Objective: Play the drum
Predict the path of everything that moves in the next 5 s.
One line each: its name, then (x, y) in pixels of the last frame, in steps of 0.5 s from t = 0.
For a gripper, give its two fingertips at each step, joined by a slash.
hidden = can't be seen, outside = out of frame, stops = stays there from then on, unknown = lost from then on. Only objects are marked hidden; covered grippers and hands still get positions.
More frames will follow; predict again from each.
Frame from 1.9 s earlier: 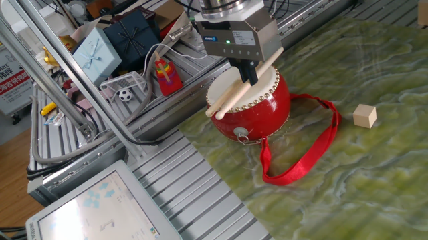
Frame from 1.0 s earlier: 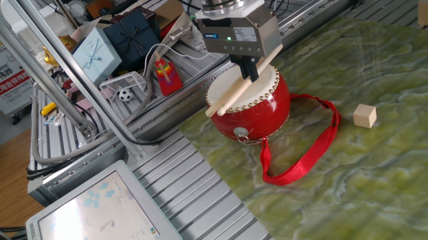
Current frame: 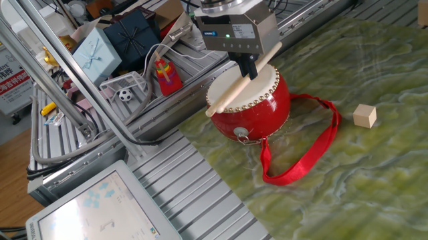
gripper: (250, 77)/(247, 77) (250, 77)/(247, 76) (250, 77)/(247, 76) (250, 77)/(247, 76) (249, 76)/(247, 76) (251, 76)/(245, 75) (252, 76)/(243, 74) (253, 75)/(245, 73) (256, 69)/(240, 66) (261, 69)/(253, 67) (277, 78)/(270, 74)

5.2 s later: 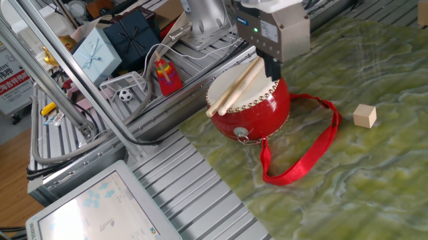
gripper: (273, 77)/(271, 76) (278, 70)/(276, 69) (283, 71)/(281, 69) (284, 68)/(281, 67) (310, 76)/(308, 75) (360, 81)/(356, 80) (368, 76)/(364, 75) (354, 83)/(350, 82) (345, 82)/(341, 81) (366, 77)/(362, 76) (396, 81)/(391, 80)

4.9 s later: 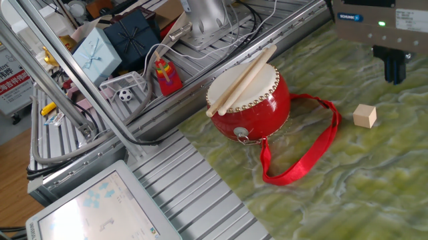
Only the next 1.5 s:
gripper: (397, 80)/(392, 78) (391, 91)/(386, 90) (384, 82)/(379, 81) (357, 73)/(353, 72)

